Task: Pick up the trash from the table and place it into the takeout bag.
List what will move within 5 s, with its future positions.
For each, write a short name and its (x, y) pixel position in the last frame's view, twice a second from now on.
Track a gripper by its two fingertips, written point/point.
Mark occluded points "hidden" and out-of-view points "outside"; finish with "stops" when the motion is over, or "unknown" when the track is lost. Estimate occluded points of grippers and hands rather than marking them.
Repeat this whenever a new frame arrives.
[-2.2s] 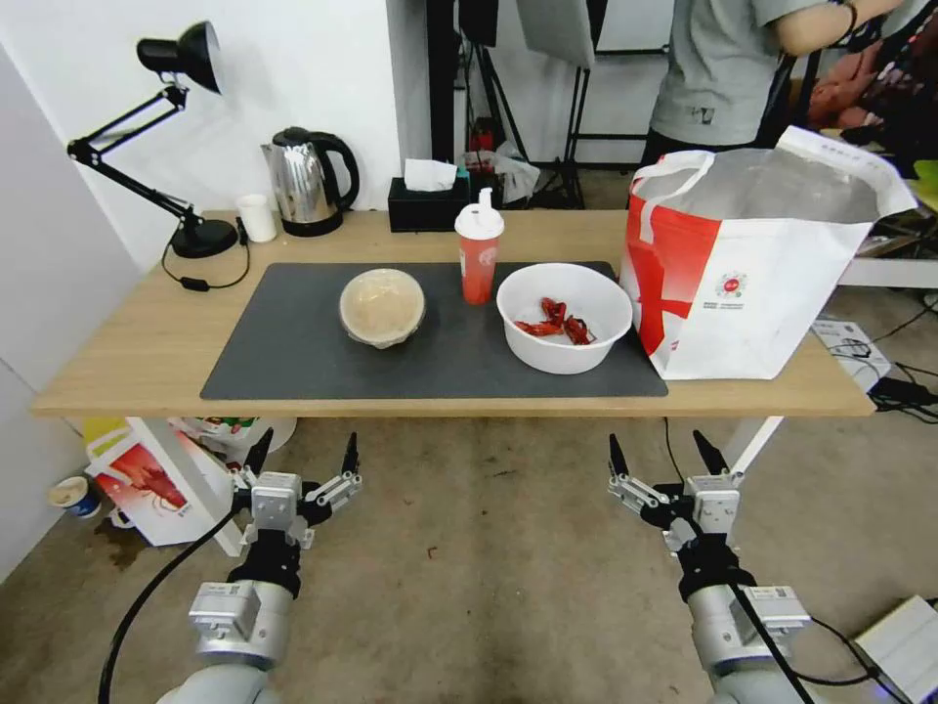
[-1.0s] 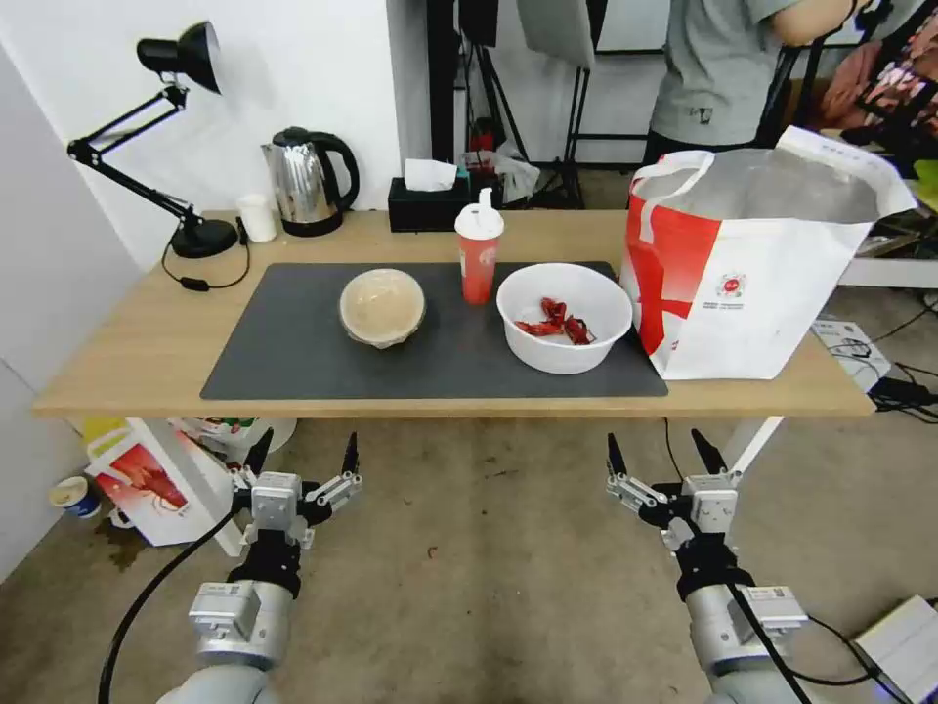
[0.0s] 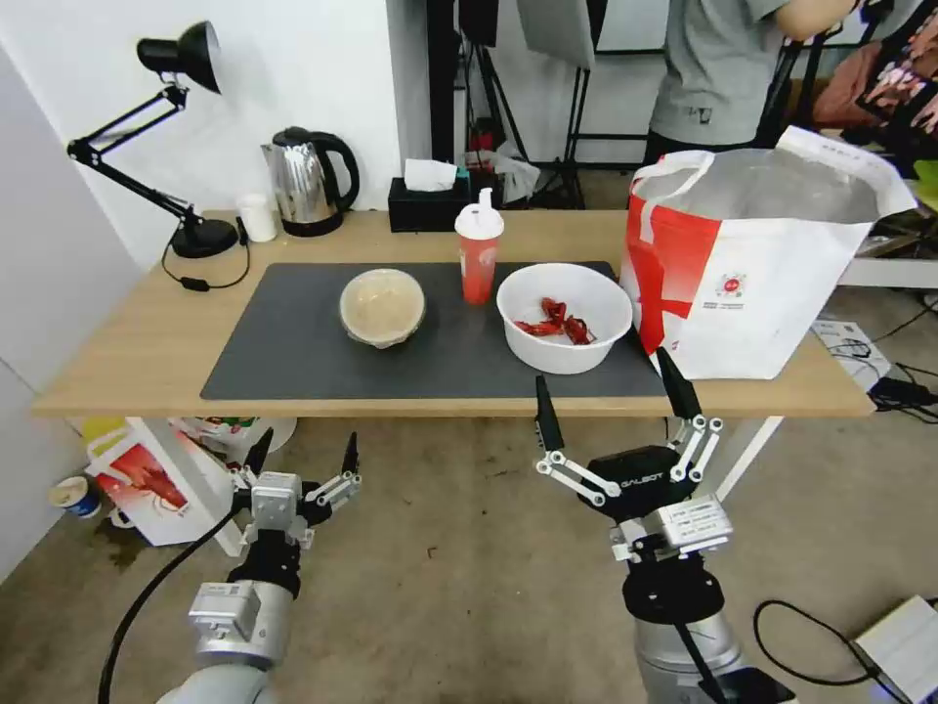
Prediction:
robot's right gripper: (655, 352)/(539, 379) (675, 327)/(566, 353) (684, 279)/(591, 315) (663, 190)/(569, 251) (664, 176)/(574, 241) (684, 172)/(594, 246) (612, 227)/(564, 317) (601, 287)/(571, 378) (590, 270)/(576, 362) (556, 247)/(545, 333) (539, 252)/(535, 333)

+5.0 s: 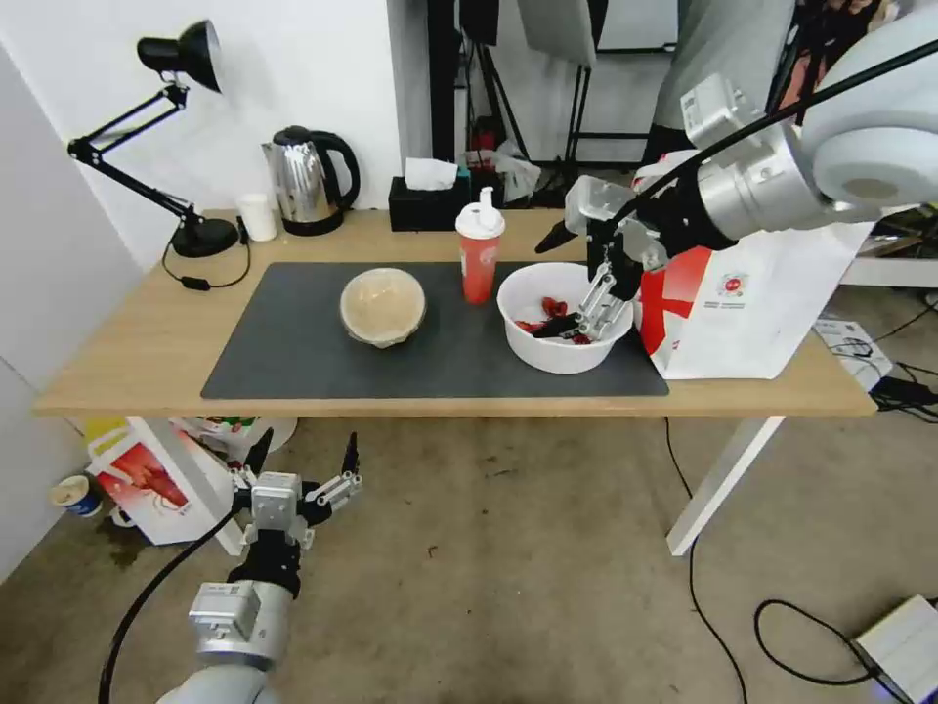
robot's right gripper: (539, 252)/(535, 333) (543, 265)/(543, 343) (583, 280)/(584, 351) (583, 295)/(584, 363) (580, 298)/(581, 365) (581, 286)/(580, 349) (579, 295)/(579, 356) (572, 310)/(574, 371) (576, 318)/(577, 378) (584, 306)/(583, 362) (578, 308)/(577, 364)

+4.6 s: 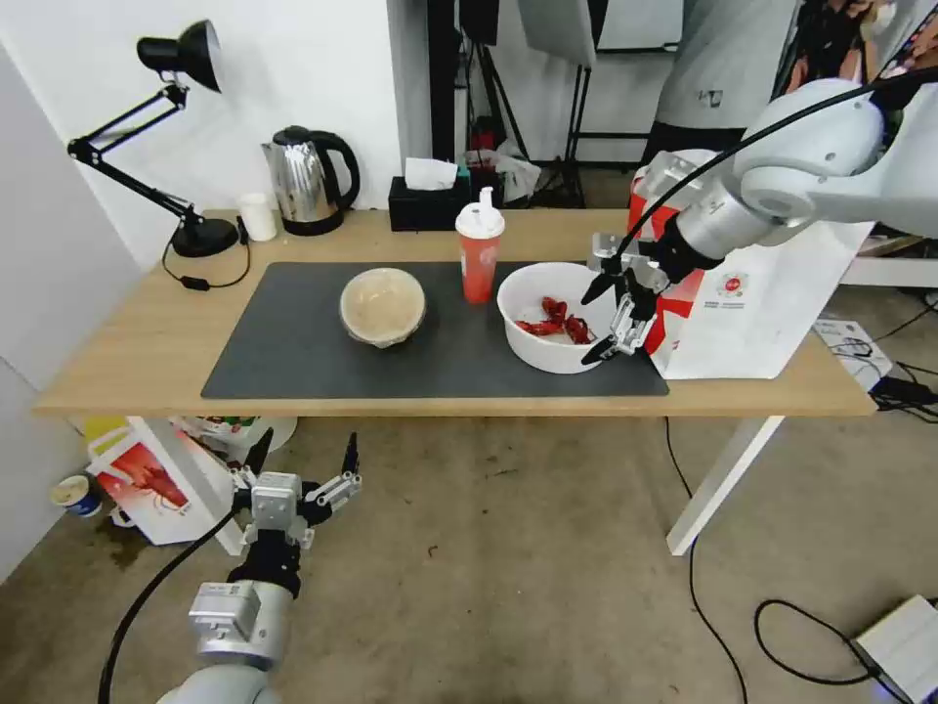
robot's right gripper: (585, 304)/(584, 361) (578, 308)/(577, 364) (575, 319)/(575, 374) (573, 321)/(572, 375) (564, 327)/(564, 380) (557, 333)/(557, 377) (556, 343)/(555, 361) (561, 354)/(561, 354) (566, 350)/(566, 350) (567, 322)/(566, 345) (590, 289)/(588, 342)

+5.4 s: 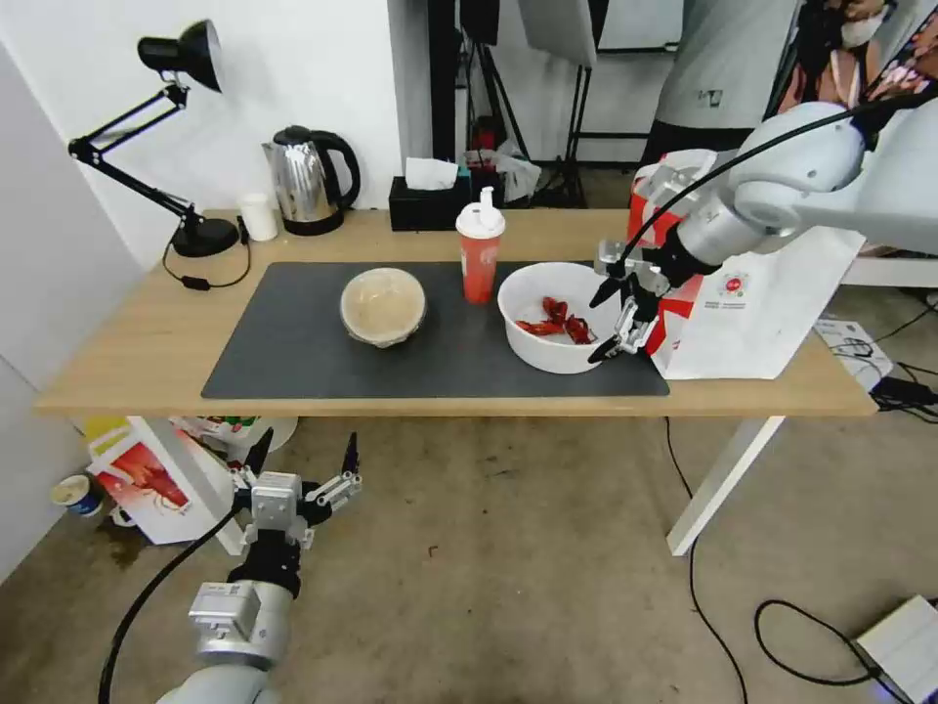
robot's right gripper: (593, 308)/(591, 360) (581, 314)/(578, 363) (568, 314)/(566, 361) (564, 314)/(561, 361) (560, 318)/(556, 363) (558, 324)/(555, 369) (555, 334)/(553, 359) (555, 343)/(555, 344) (559, 347)/(559, 348) (563, 337)/(563, 338) (571, 324)/(571, 324)

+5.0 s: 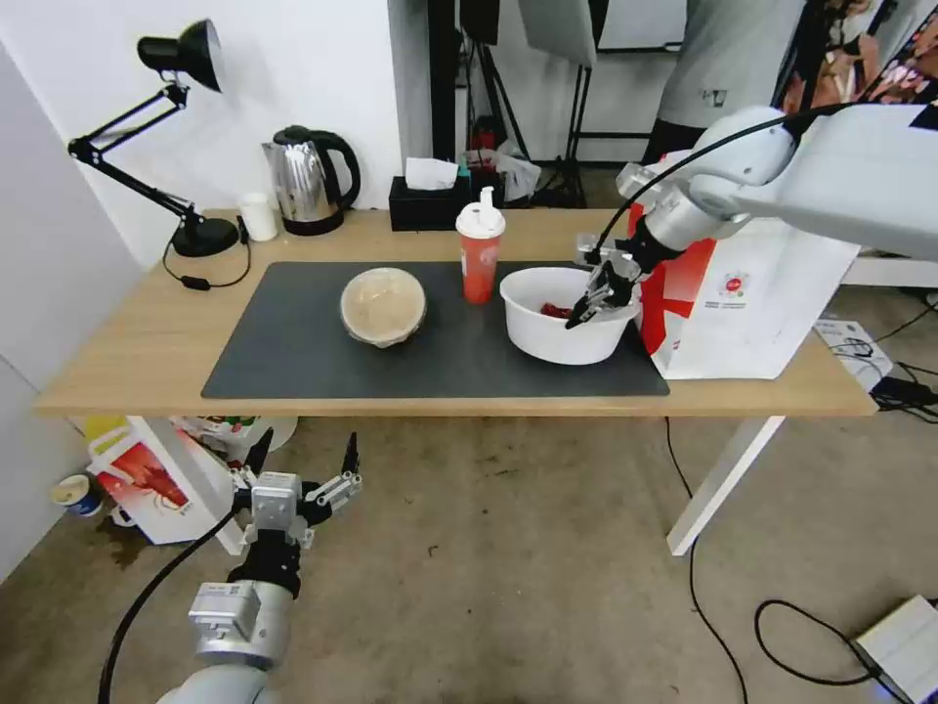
white plastic bowl with crayfish shells: (569, 315) (577, 318) (575, 311) (573, 324) (566, 310) (560, 275) (561, 230) (559, 174) (584, 138) (623, 110) (690, 98)
robot's right gripper: (571, 324)/(571, 324) (583, 312)/(583, 312) (582, 299)/(582, 299) (580, 317)/(580, 317) (574, 301)/(574, 301) (567, 260)/(567, 260) (572, 212)/(572, 212) (572, 146)/(572, 146) (583, 95)/(583, 96) (643, 81)/(643, 81) (714, 72)/(714, 72)

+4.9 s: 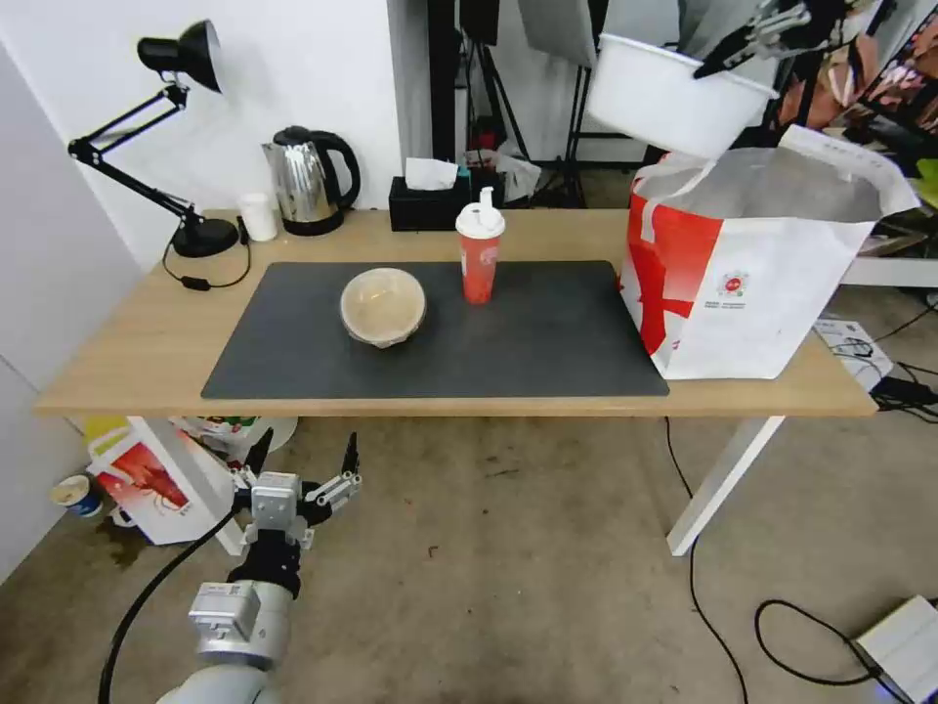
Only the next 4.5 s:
white plastic bowl with crayfish shells: (679, 97) (734, 103) (749, 137) (758, 163) (758, 179) (750, 181) (740, 180) (742, 192) (743, 199) hidden
robot's right gripper: (699, 71)/(699, 72) (763, 81)/(763, 81) (780, 118)/(780, 118) (783, 147)/(782, 147) (783, 156)/(783, 156) (765, 170)/(765, 170) (757, 158)/(754, 169) (765, 140)/(752, 185) (783, 130)/(766, 193) (781, 130)/(763, 193)

